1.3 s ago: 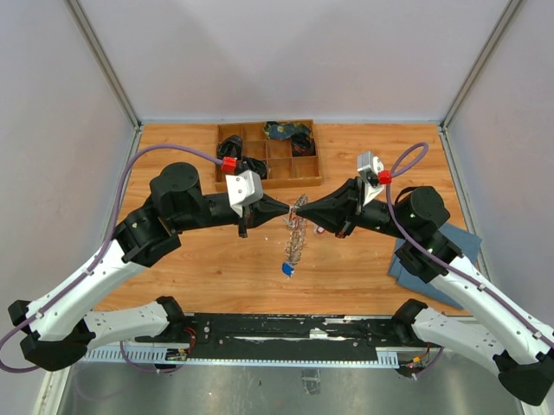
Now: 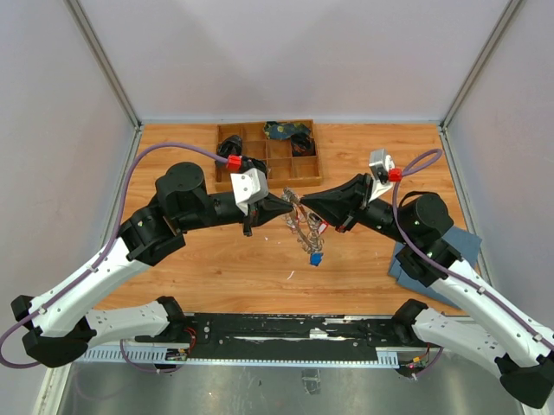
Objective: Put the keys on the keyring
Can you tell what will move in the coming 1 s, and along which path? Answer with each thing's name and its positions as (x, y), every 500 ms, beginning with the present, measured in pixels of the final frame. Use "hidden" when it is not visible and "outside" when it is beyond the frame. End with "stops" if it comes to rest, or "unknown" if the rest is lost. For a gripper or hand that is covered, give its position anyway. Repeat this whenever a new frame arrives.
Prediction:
large keyring with blue tag: (305, 227) (303, 222) (301, 216)

